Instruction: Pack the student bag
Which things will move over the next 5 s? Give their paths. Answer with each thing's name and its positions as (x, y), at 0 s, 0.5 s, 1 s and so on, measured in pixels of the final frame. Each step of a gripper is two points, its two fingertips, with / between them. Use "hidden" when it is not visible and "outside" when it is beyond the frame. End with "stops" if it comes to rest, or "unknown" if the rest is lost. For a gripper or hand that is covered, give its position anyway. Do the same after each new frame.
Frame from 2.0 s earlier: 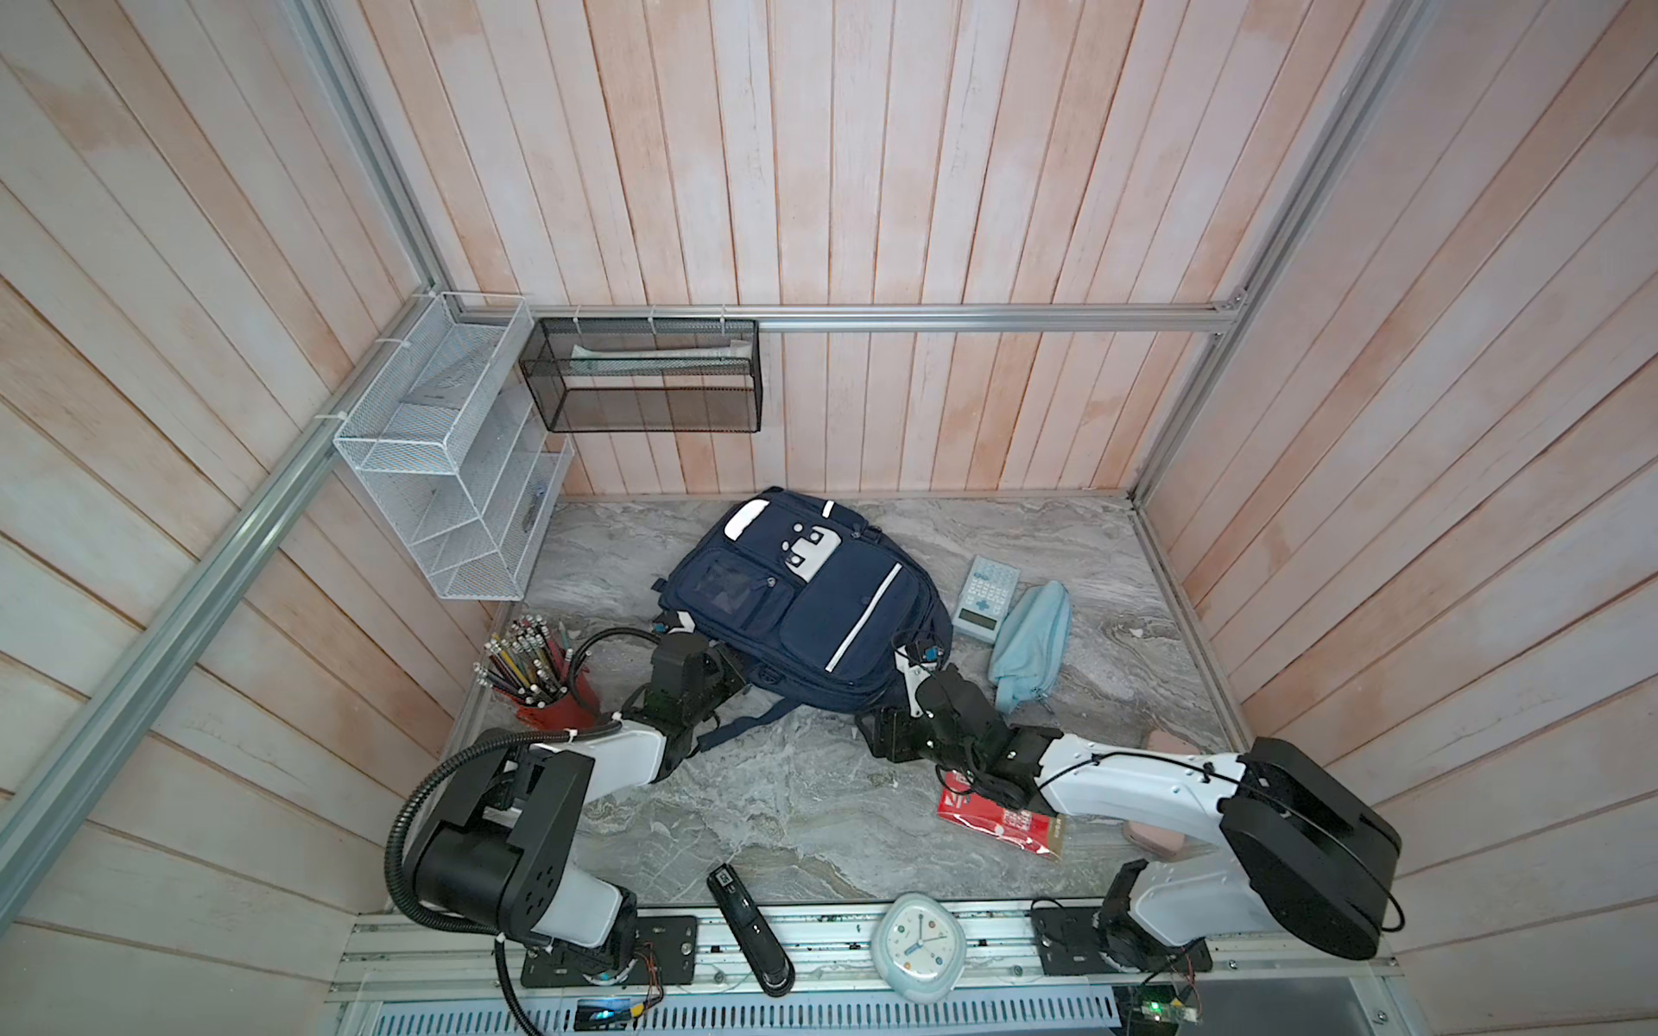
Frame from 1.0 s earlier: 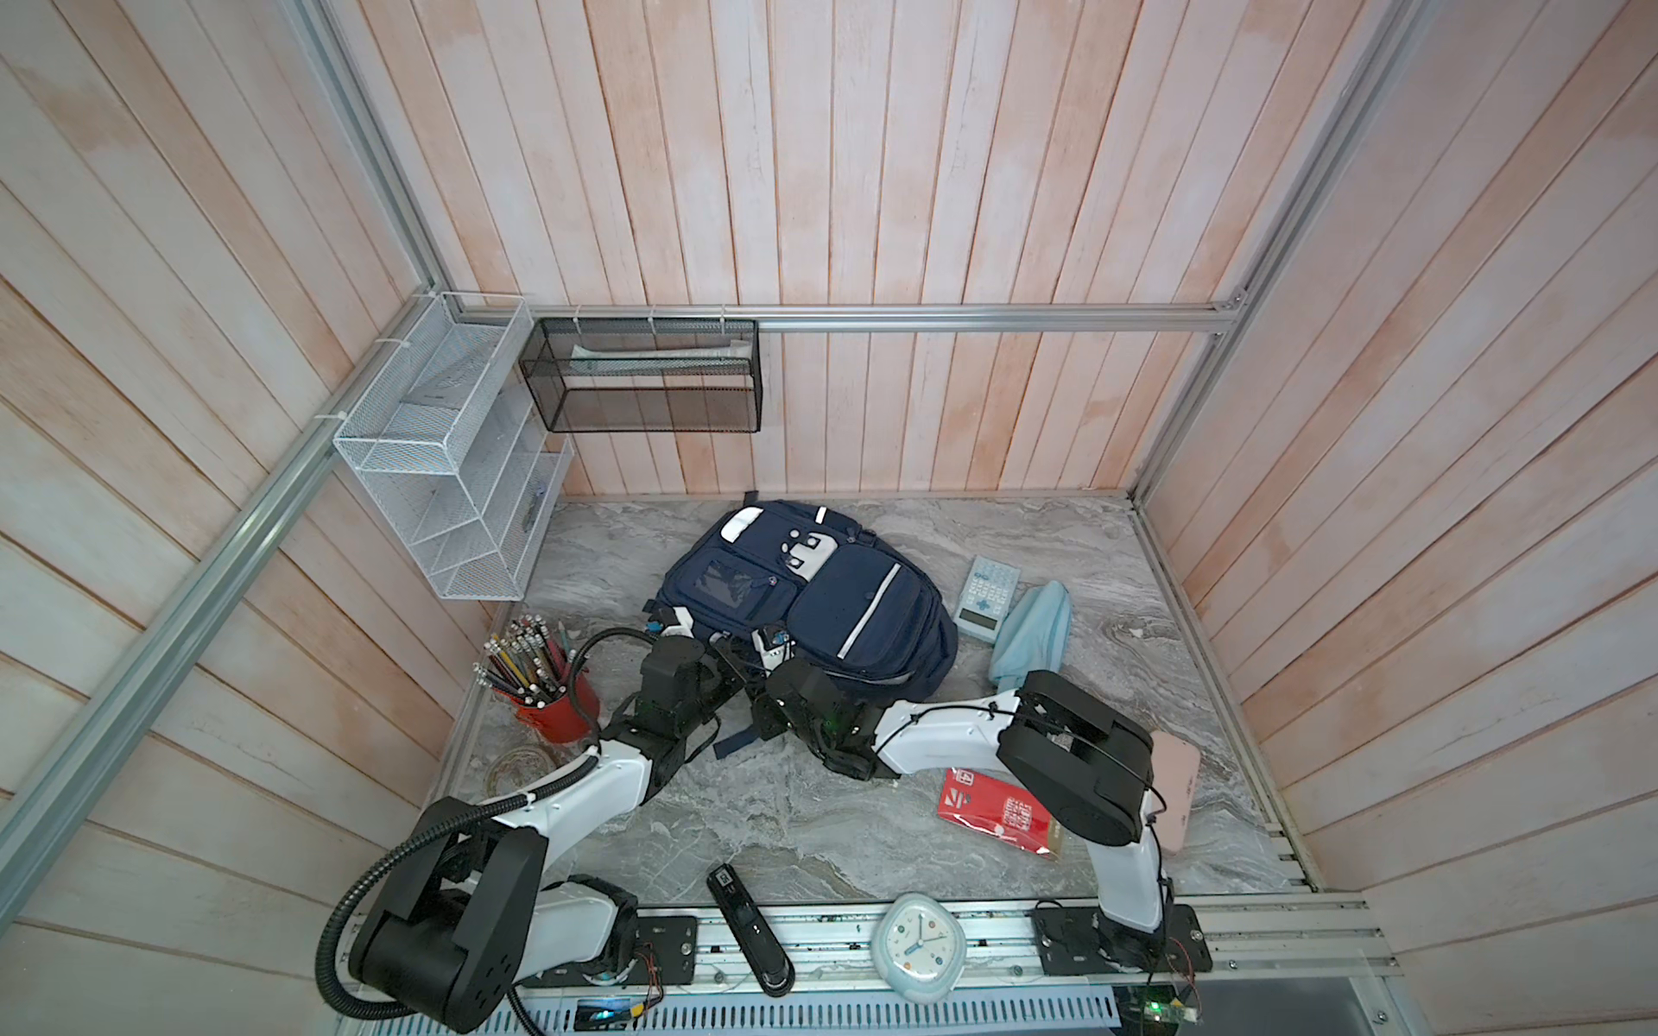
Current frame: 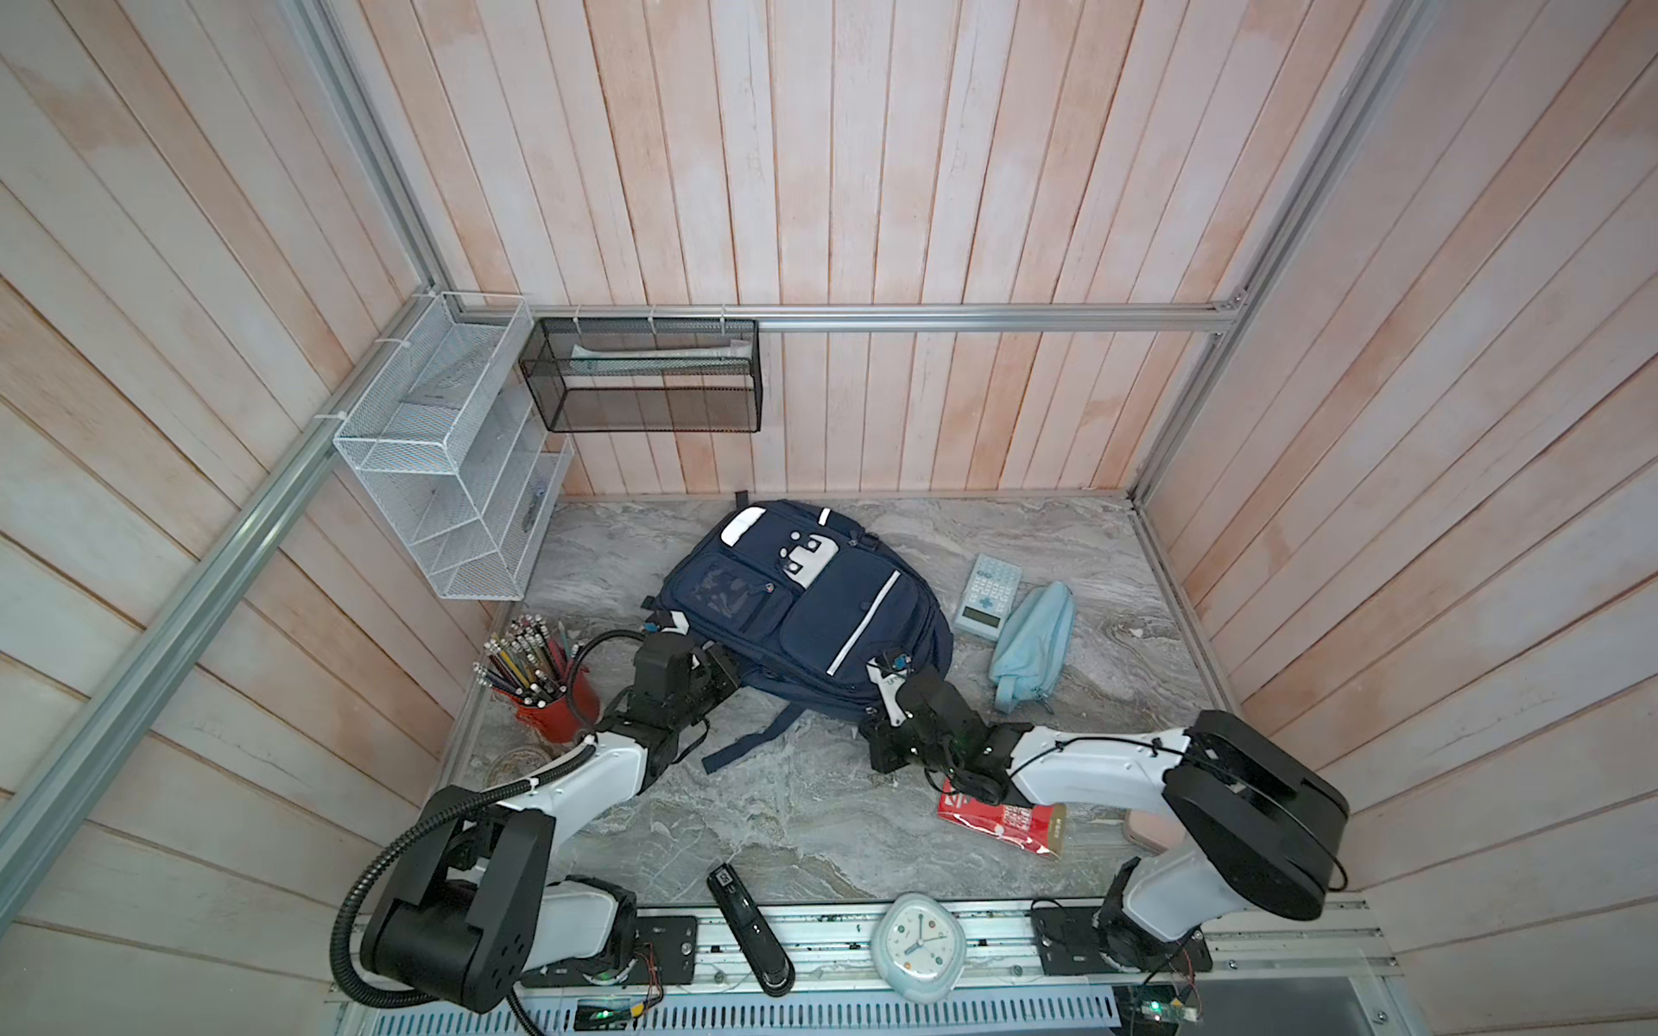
navy blue backpack: (806, 606) (807, 609) (807, 611) (799, 611) (792, 611) (796, 603) (829, 588) (837, 585) (834, 593) (824, 611) (821, 611)
robot's left gripper: (735, 659)/(735, 659) (728, 650)/(755, 637) (774, 663)/(821, 651) (821, 723)/(846, 710) (816, 697)/(817, 697) (779, 679)/(780, 679) (741, 655)/(765, 644) (780, 692)/(807, 678) (781, 680)/(781, 680) (751, 688)/(752, 688) (751, 686)/(752, 686)
robot's right gripper: (861, 727)/(863, 726) (884, 735)/(886, 734) (864, 725)/(866, 725) (848, 734)/(850, 733) (907, 709)/(909, 708) (902, 704)/(904, 704) (810, 720)/(812, 720) (792, 723)/(794, 722) (817, 718)/(819, 717) (915, 693)/(917, 693) (922, 669)/(926, 669)

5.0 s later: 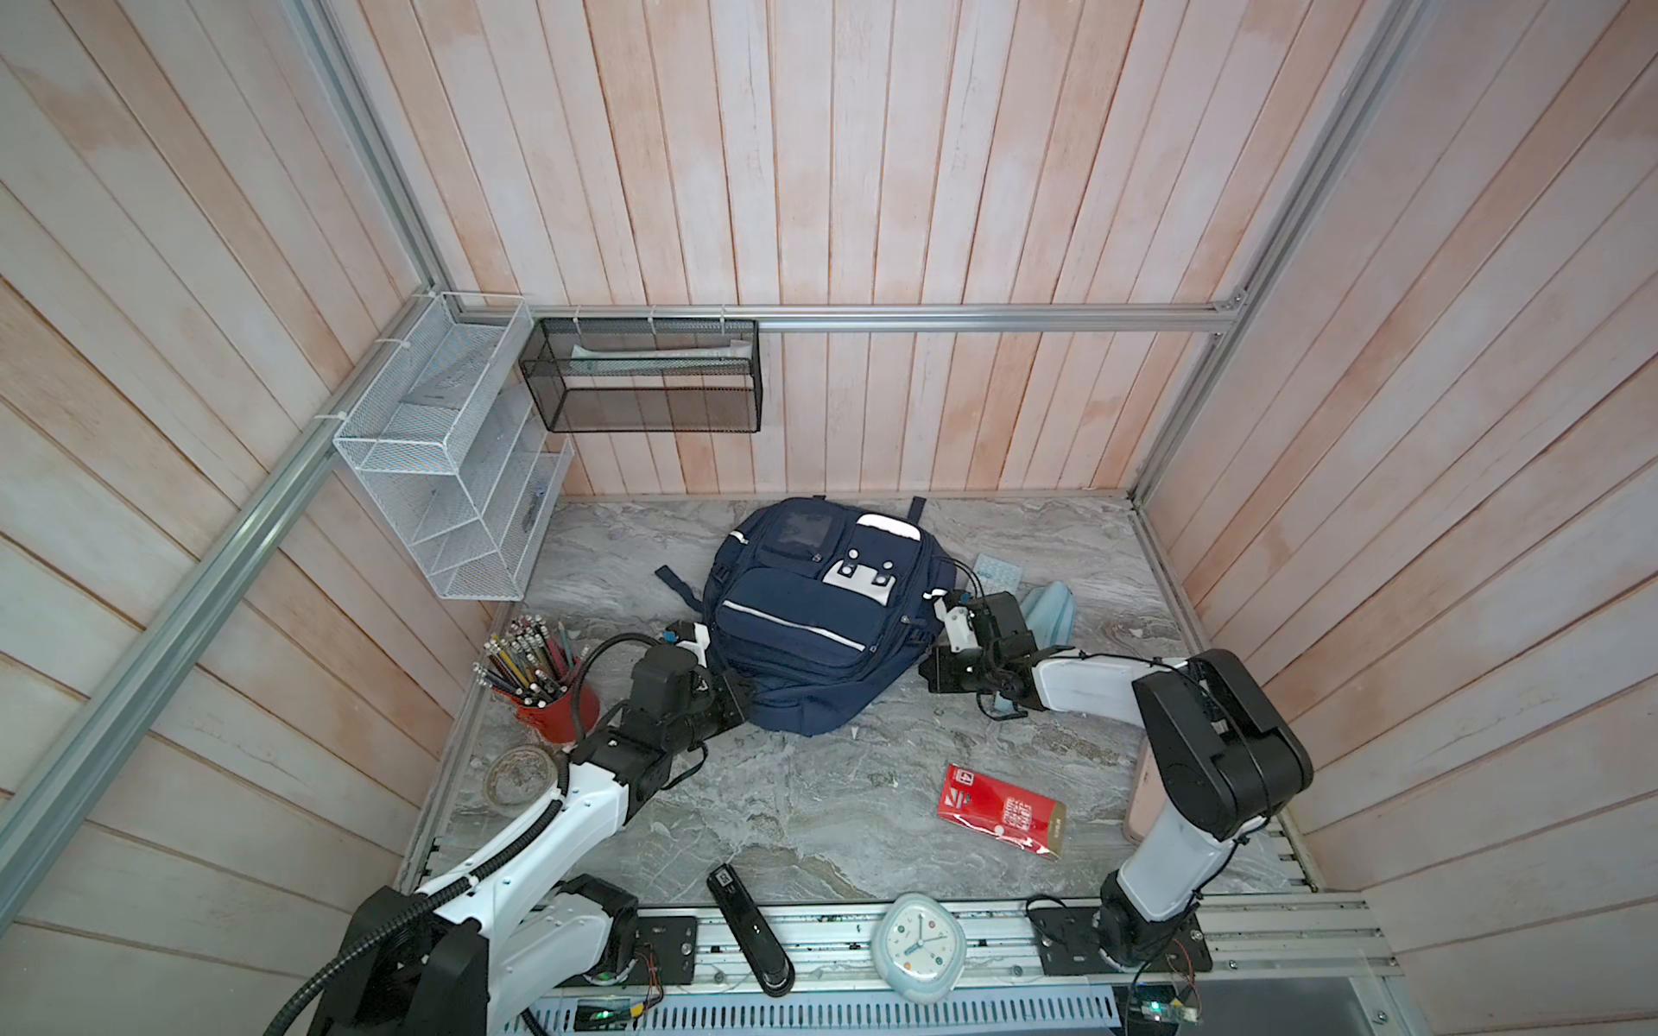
robot's left gripper: (751, 686)/(752, 686) (751, 691)/(751, 690) (737, 667)/(738, 666) (710, 627)/(734, 618) (713, 632)/(770, 616) (717, 588)/(772, 577) (781, 702)/(815, 698) (751, 694)/(774, 688) (738, 664)/(764, 658) (756, 682)/(781, 676) (790, 659)/(824, 654)
robot's right gripper: (922, 669)/(926, 669) (912, 606)/(944, 607) (899, 590)/(900, 590) (881, 636)/(882, 636) (881, 680)/(896, 680) (884, 667)/(909, 649) (882, 691)/(895, 652) (866, 682)/(874, 656) (847, 671)/(863, 629) (842, 657)/(853, 633) (843, 655)/(844, 654)

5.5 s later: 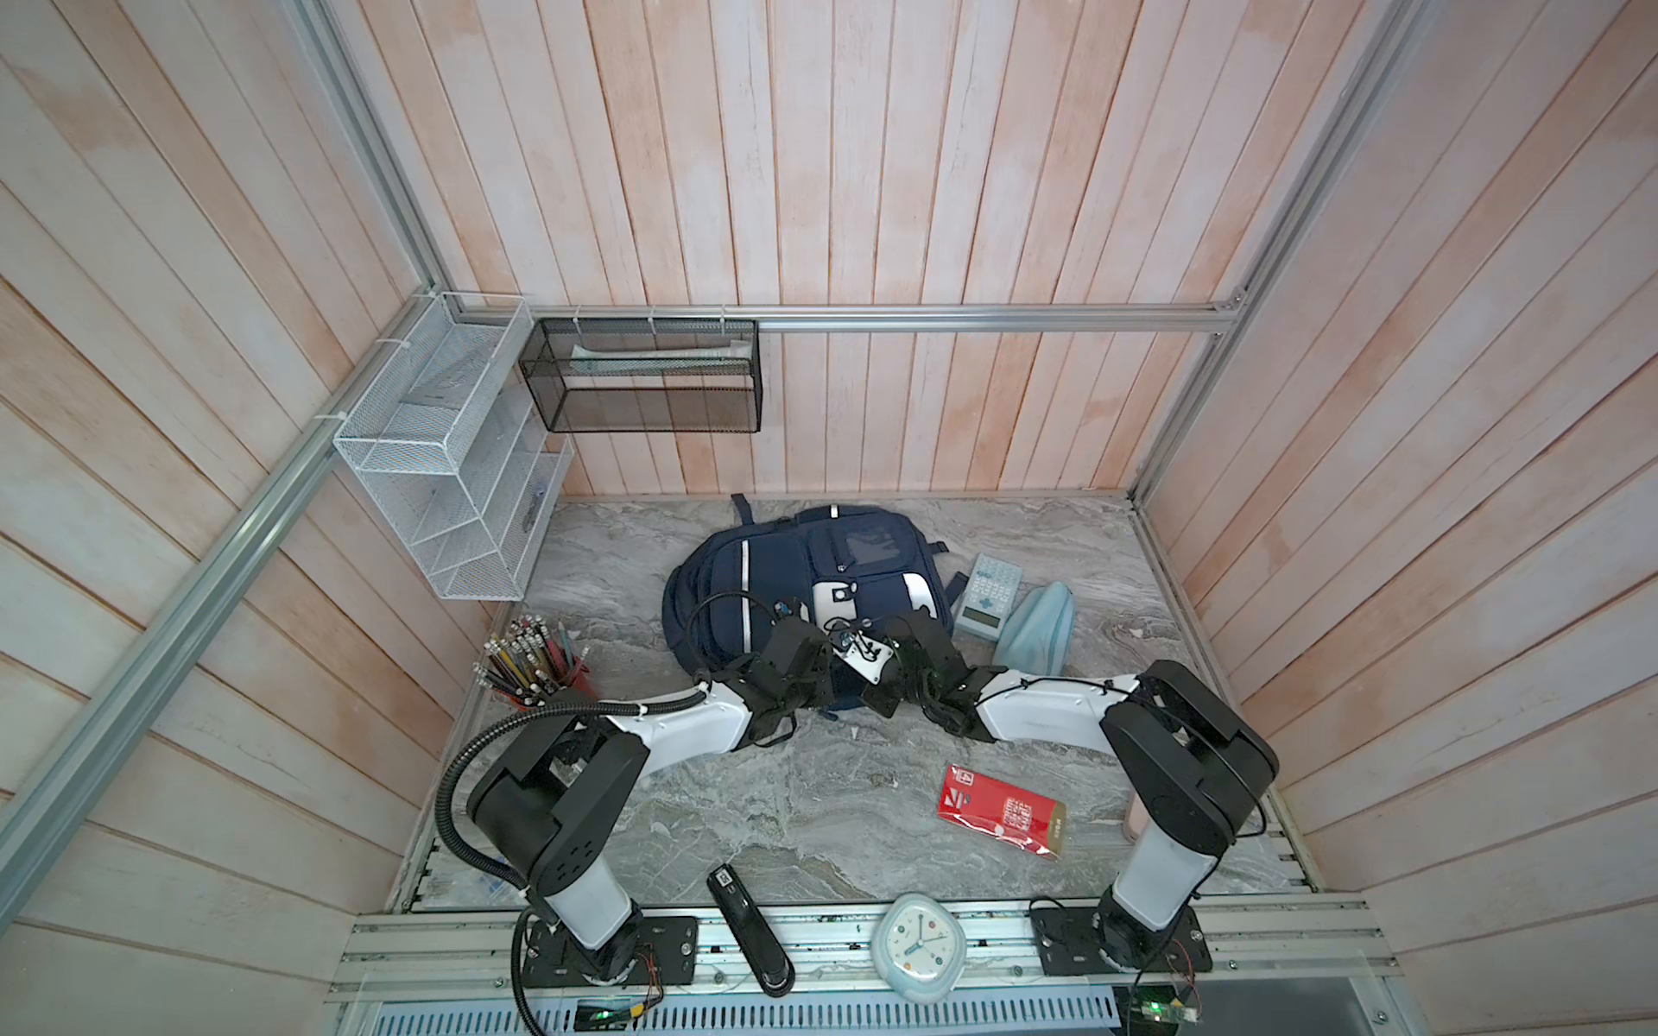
robot's left gripper: (816, 671)/(827, 670) (814, 680)/(821, 679) (813, 684)/(814, 684) (751, 671)/(752, 671) (775, 716)/(776, 715) (795, 724)/(796, 724) (723, 693)/(724, 692) (781, 707)/(782, 707) (789, 714)/(790, 713) (758, 700)/(759, 700) (733, 675)/(734, 675)
robot's right gripper: (846, 666)/(846, 665) (846, 668)/(846, 667) (848, 668)/(848, 667) (864, 662)/(865, 661) (870, 644)/(898, 615) (813, 707)/(822, 678) (871, 663)/(871, 662) (807, 688)/(816, 652) (803, 683)/(803, 680) (835, 677)/(836, 674) (873, 647)/(874, 644)

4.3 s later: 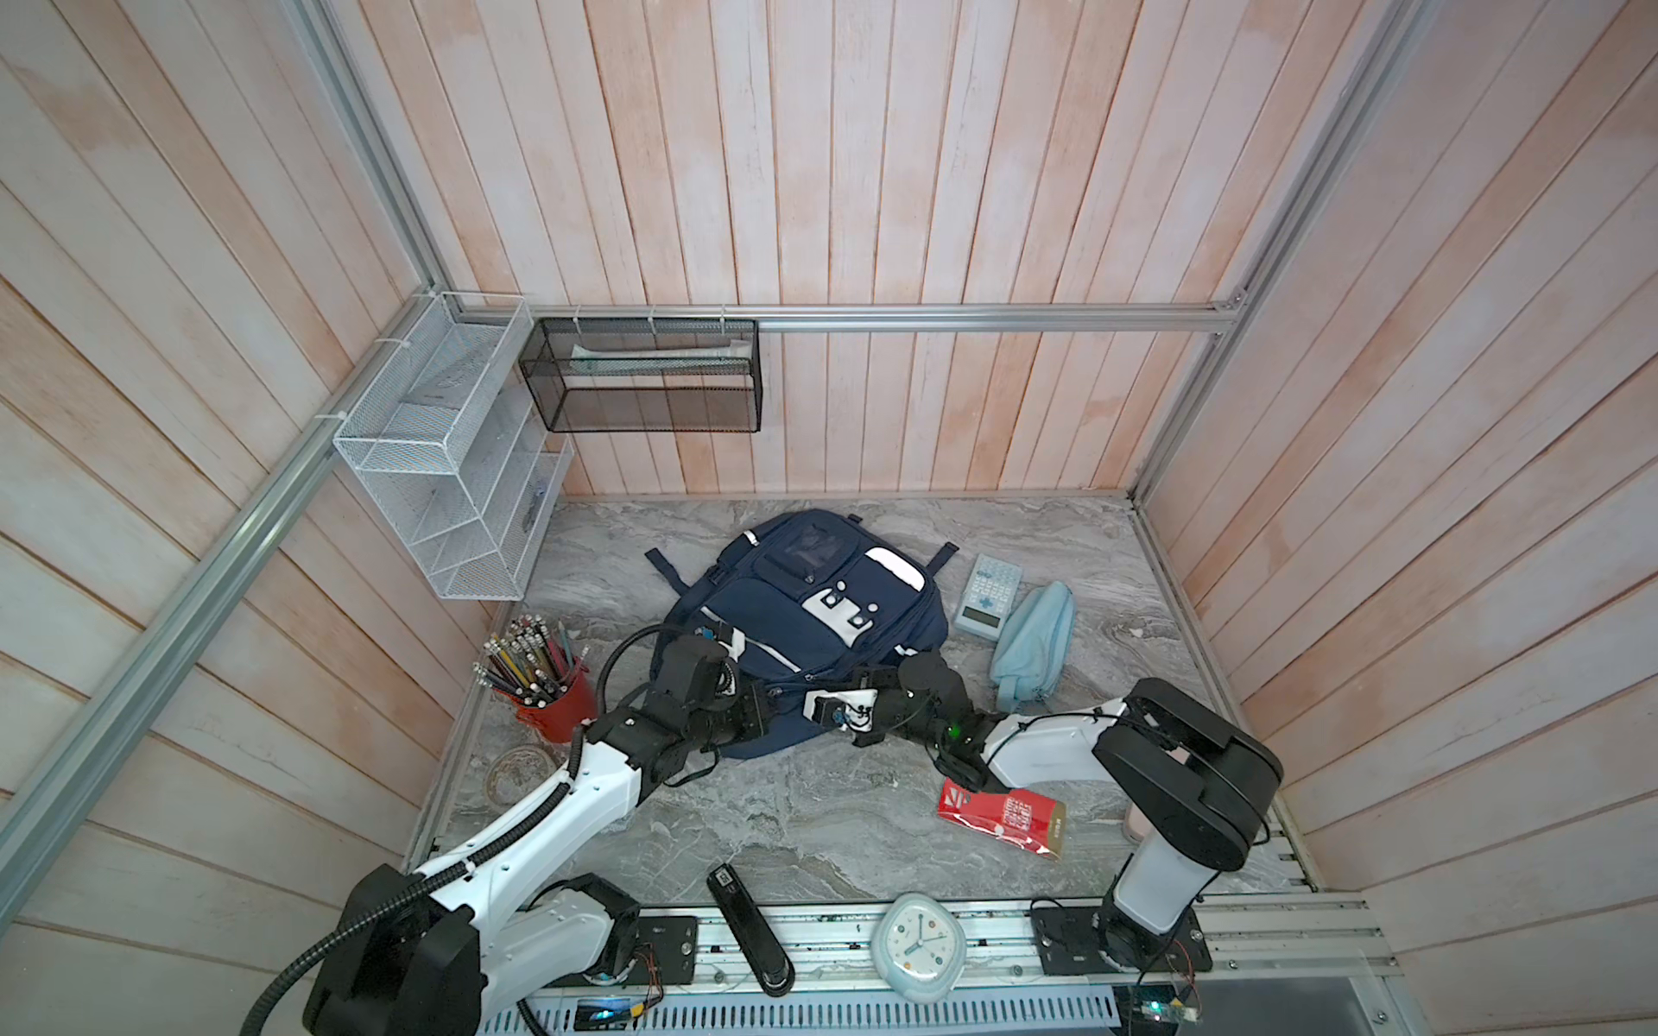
navy blue backpack: (800, 624) (815, 617) (818, 624) (818, 632) (836, 630) (835, 636) (828, 644) stops
robot's left gripper: (772, 706)/(773, 705) (731, 685)/(732, 685) (790, 723)/(791, 723) (823, 735)/(824, 735) (792, 710)/(793, 710) (755, 674)/(756, 674) (796, 729)/(797, 729) (792, 724)/(793, 724) (757, 699)/(759, 698) (806, 647)/(862, 658) (881, 691)/(916, 721)
robot's right gripper: (818, 689)/(818, 686) (855, 670)/(855, 667) (877, 661)/(894, 623) (837, 713)/(845, 679) (858, 694)/(859, 691) (884, 670)/(887, 661) (842, 730)/(859, 683) (834, 715)/(835, 713) (846, 725)/(847, 721) (895, 657)/(954, 617) (1037, 603)/(1095, 616)

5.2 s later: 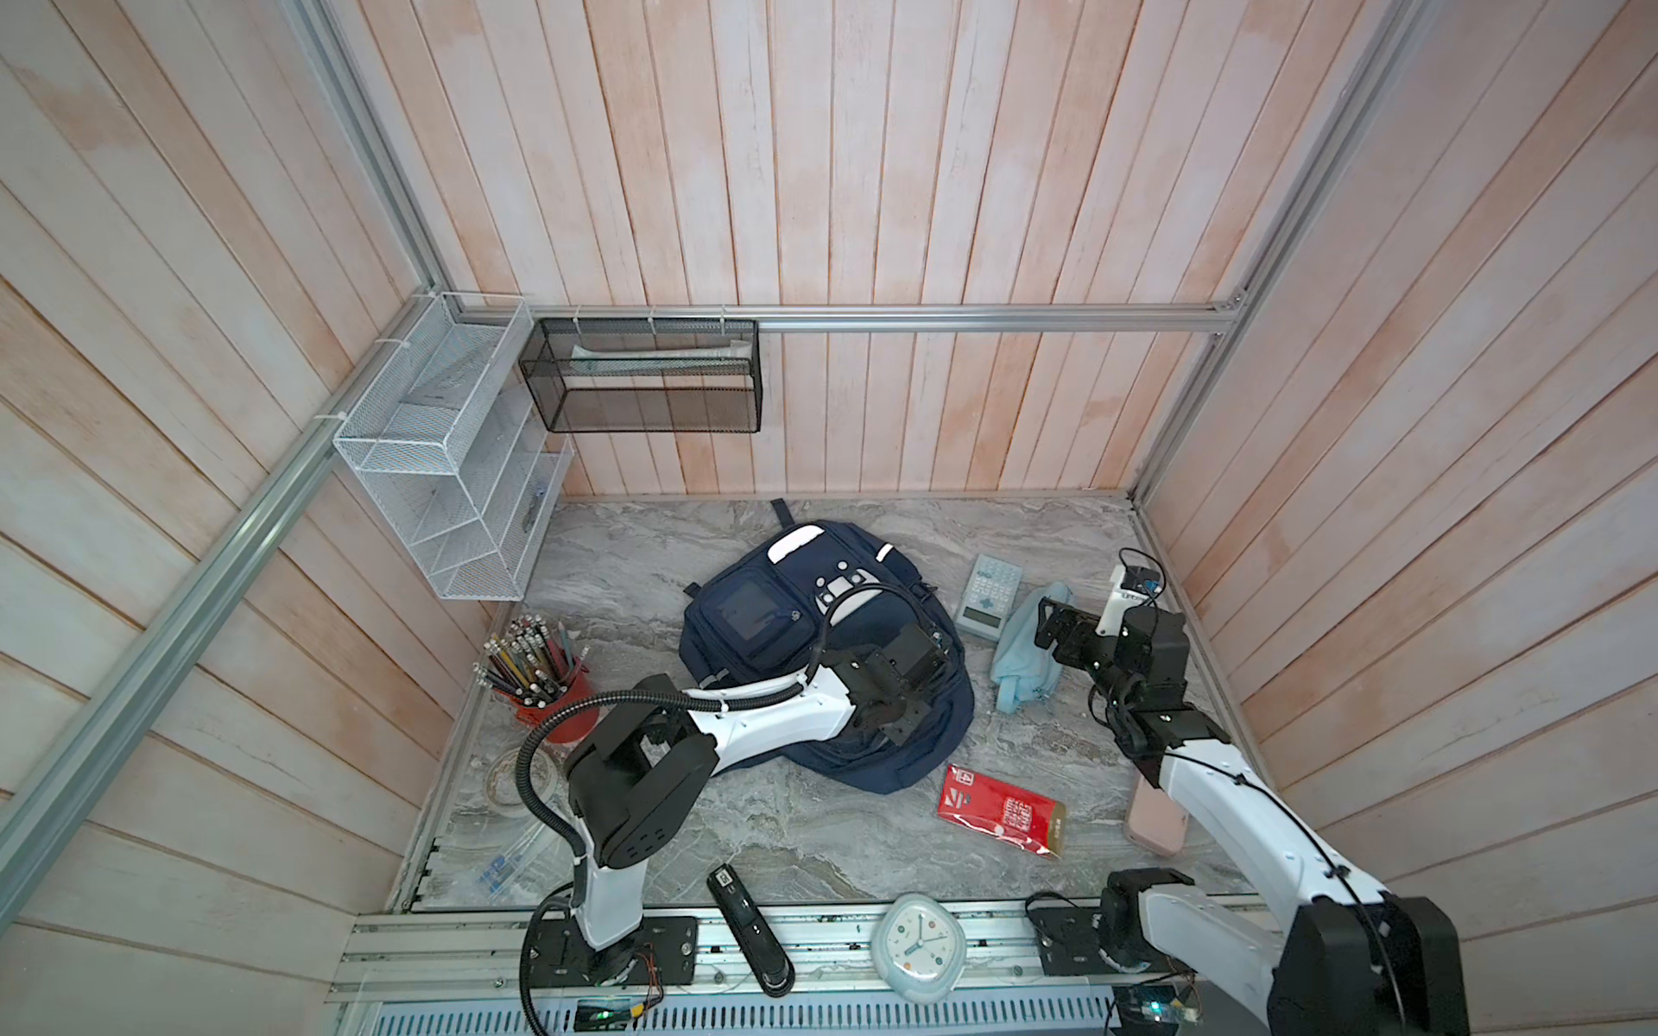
navy blue backpack: (829, 653) (829, 651) (829, 650) (832, 642) (834, 627) (821, 632) (802, 636) stops
light blue pencil pouch: (1031, 645) (1040, 649) (1039, 609) (930, 650) hidden hidden hidden hidden hidden hidden hidden
robot's left gripper: (894, 695)/(904, 705) (890, 649)/(892, 651) (873, 622)/(875, 623) (874, 598)/(877, 598) (874, 582)/(877, 582) (855, 596)/(857, 597) (863, 628)/(865, 628) (869, 656)/(905, 666) (945, 776)/(973, 793) (944, 793)/(967, 806) (948, 774)/(969, 784)
robot's right gripper: (1043, 603)/(1098, 620) (1035, 636)/(1048, 642) (1057, 609)/(1058, 609) (941, 635)/(941, 635) (819, 590)/(820, 590) (831, 595)/(851, 592) (887, 645)/(922, 641) (954, 713)/(1009, 724) (977, 788)/(1035, 813) (975, 826)/(1039, 851) (975, 838)/(1026, 856)

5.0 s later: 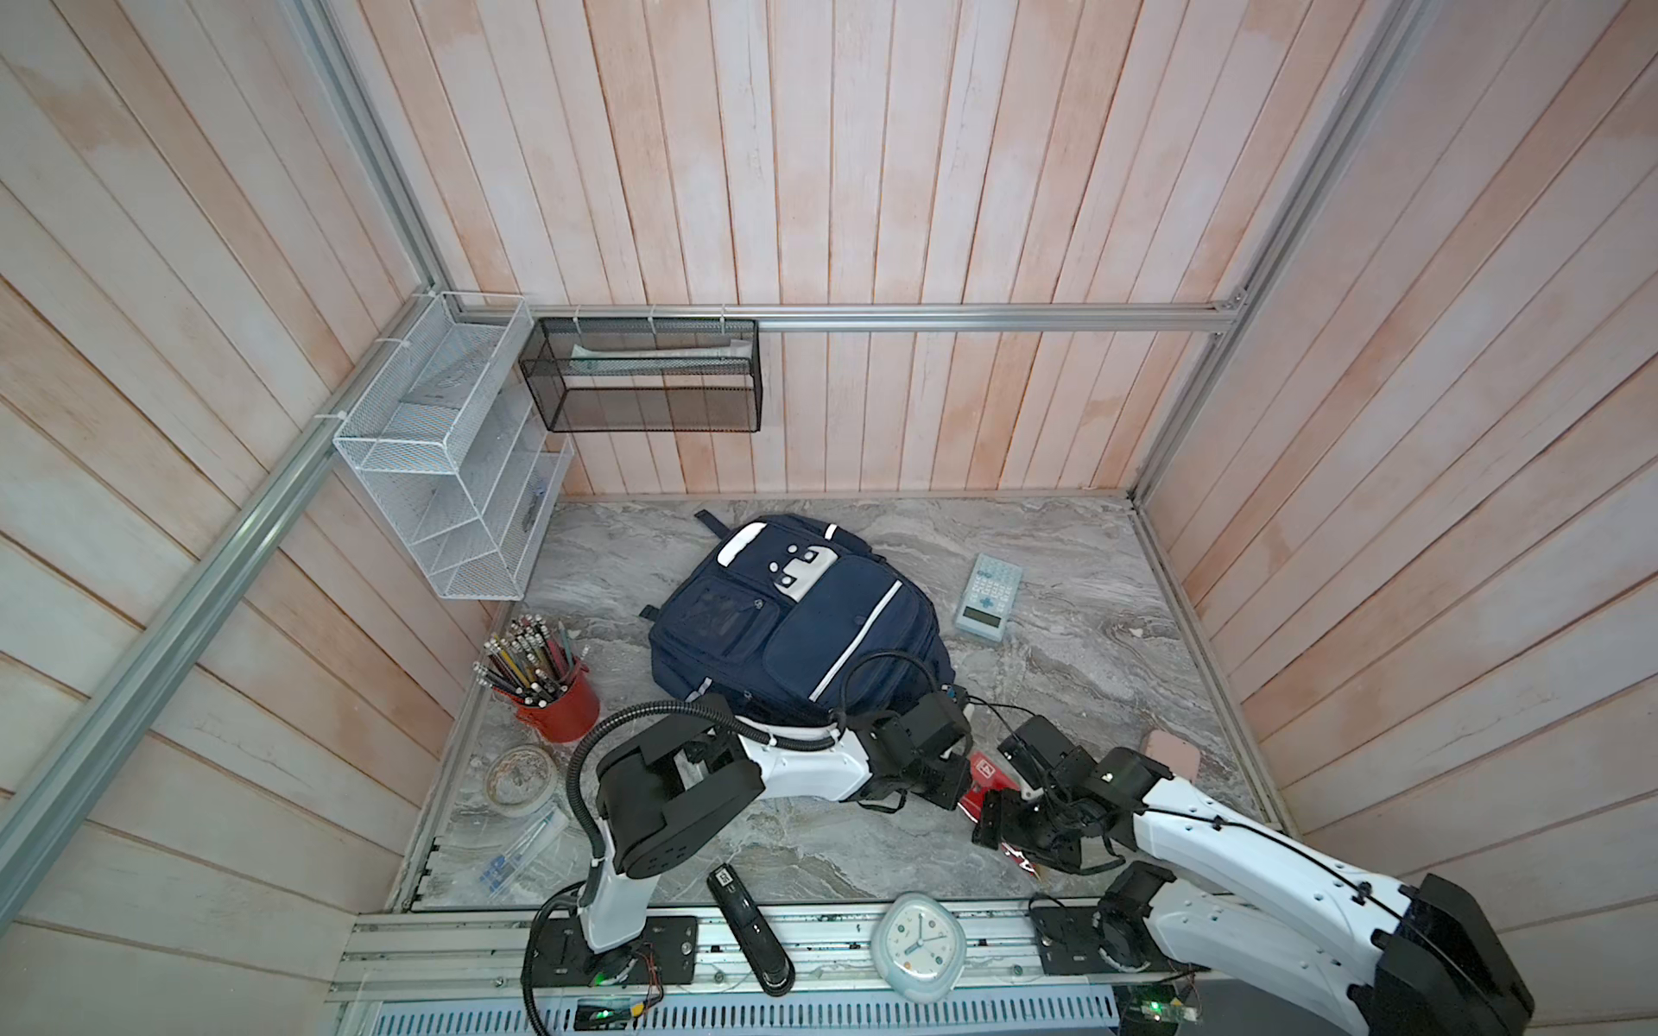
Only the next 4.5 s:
flat red box: (1003, 811) (987, 805) (987, 803) (986, 806) (985, 810) (1000, 771) (1009, 732) (989, 706) (951, 668) hidden
robot's left gripper: (948, 774)/(969, 784) (949, 717)/(987, 731) (932, 777)/(962, 789) (950, 781)/(974, 789) (960, 780)/(974, 785) (947, 767)/(979, 777) (893, 655)/(928, 668) (882, 657)/(883, 657) (845, 588)/(846, 589) (851, 589)/(852, 590)
robot's right gripper: (975, 838)/(1026, 855) (945, 783)/(984, 804) (980, 753)/(1027, 781) (965, 763)/(1003, 784) (974, 766)/(985, 774) (994, 747)/(997, 749) (1018, 693)/(1021, 695) (988, 667)/(991, 668) (916, 612)/(918, 614) (814, 576)/(820, 582)

